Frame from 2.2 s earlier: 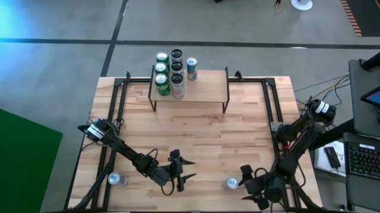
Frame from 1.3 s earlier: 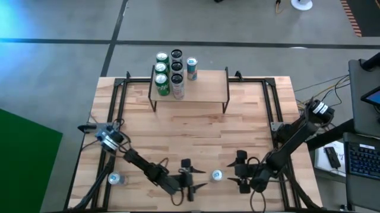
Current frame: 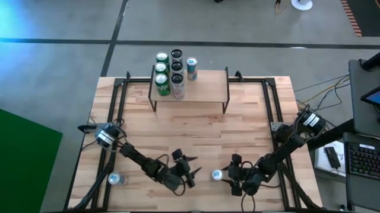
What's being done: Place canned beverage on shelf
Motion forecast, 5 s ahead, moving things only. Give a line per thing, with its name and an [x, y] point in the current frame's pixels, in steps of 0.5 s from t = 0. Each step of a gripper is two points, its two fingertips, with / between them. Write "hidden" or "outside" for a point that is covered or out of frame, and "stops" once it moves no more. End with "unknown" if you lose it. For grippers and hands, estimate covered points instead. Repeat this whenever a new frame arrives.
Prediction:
slim blue and silver can: [216, 176] [217, 172] [217, 168] [216, 167] [216, 167] [216, 167] [216, 164] [216, 161] [213, 150] [211, 141] [210, 137]
robot's left gripper: [198, 156]/[202, 165] [210, 167]/[213, 176] [208, 160]/[212, 169] [206, 154]/[210, 162] [200, 156]/[205, 163] [192, 154]/[196, 162] stops
robot's right gripper: [221, 180]/[222, 171] [221, 177]/[221, 168] [220, 176]/[221, 168] [219, 180]/[220, 171] [221, 176]/[222, 167] [217, 173]/[218, 158] [215, 172]/[215, 161] [214, 167]/[214, 157] [211, 154]/[212, 144] [209, 145]/[210, 135] [208, 139]/[209, 130]

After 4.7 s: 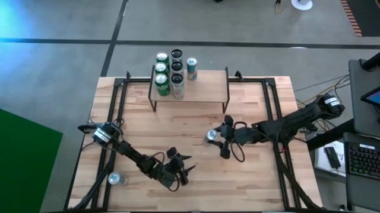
slim blue and silver can: [211, 138] [210, 136] [207, 124] [205, 111] [196, 91] [192, 80] stops
robot's left gripper: [192, 157]/[195, 165] [190, 153]/[194, 161] [195, 155]/[198, 163] [194, 149]/[197, 156] [194, 135]/[198, 142] [185, 132]/[189, 139] [185, 132]/[189, 139] [182, 129]/[186, 136] [171, 136]/[175, 144] [150, 148]/[156, 154] [135, 155]/[146, 162]
robot's right gripper: [208, 141]/[210, 132] [208, 139]/[209, 130] [207, 139]/[209, 130] [202, 121]/[204, 111] [197, 82]/[200, 74] [188, 81]/[191, 74] [189, 79]/[193, 70] [193, 74]/[197, 65] [201, 92]/[203, 83] [203, 117]/[203, 107] [204, 126]/[202, 115]

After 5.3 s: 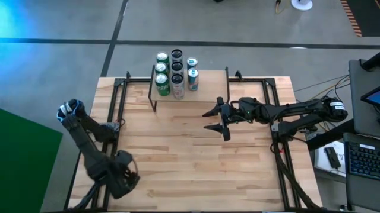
slim blue and silver can: hidden hidden hidden hidden [145, 164] [154, 155] [156, 154] [156, 154] [155, 155] [159, 158] [166, 162]
robot's left gripper: [120, 169]/[133, 177] [111, 174]/[125, 180] [114, 174]/[124, 179] [132, 166]/[137, 175] [148, 157]/[151, 167] [153, 146]/[158, 157] [151, 133]/[161, 145] [149, 143]/[161, 153] [148, 148]/[162, 156] [152, 149]/[162, 154] [165, 152]/[172, 160]
robot's right gripper: [204, 126]/[202, 116] [204, 127]/[203, 117] [204, 128]/[203, 119] [204, 128]/[203, 119] [204, 129]/[203, 120] [204, 129]/[203, 120] [204, 129]/[203, 120] [204, 130]/[203, 120] [204, 129]/[203, 120] [204, 130]/[203, 120] [214, 156]/[208, 146]

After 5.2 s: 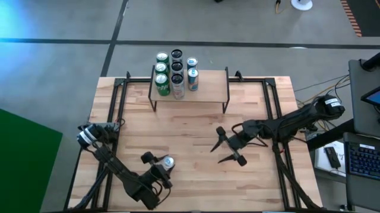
slim blue and silver can: [169, 164] [181, 168] [190, 166] [195, 161] [196, 160] [197, 160] [198, 158] [199, 156] [198, 137] [196, 106] [195, 92]
robot's left gripper: [169, 155]/[174, 163] [185, 167]/[188, 176] [198, 157]/[198, 167] [199, 157]/[197, 166] [199, 156]/[198, 166] [199, 154]/[198, 164] [199, 150]/[198, 163] [195, 144]/[196, 156] [186, 138]/[191, 152] [181, 127]/[189, 139] [178, 129]/[185, 139]
robot's right gripper: [217, 161]/[210, 151] [211, 156]/[206, 146] [219, 149]/[214, 139] [208, 155]/[201, 143] [201, 163]/[193, 153] [201, 166]/[193, 155] [198, 163]/[193, 154] [197, 159]/[193, 151] [201, 148]/[198, 139] [202, 94]/[203, 85] [189, 90]/[191, 82]

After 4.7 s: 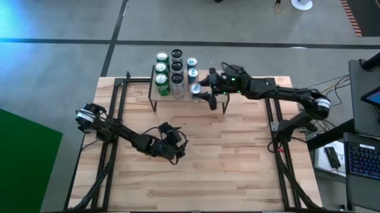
robot's left gripper: [181, 127]/[188, 139] [176, 129]/[183, 139] [176, 129]/[183, 139] [174, 131]/[181, 142] [178, 135]/[180, 140] [167, 125]/[167, 125] [159, 124]/[159, 124] [156, 123]/[156, 123] [157, 127]/[157, 127] [153, 134]/[153, 134] [150, 130]/[150, 130]
robot's right gripper: [195, 93]/[195, 85] [190, 87]/[191, 79] [190, 87]/[192, 77] [206, 91]/[208, 81] [217, 122]/[217, 115] [225, 127]/[225, 126] [238, 131]/[238, 131] [248, 129]/[248, 129] [240, 129]/[240, 129] [235, 130]/[235, 130] [235, 128]/[235, 128]

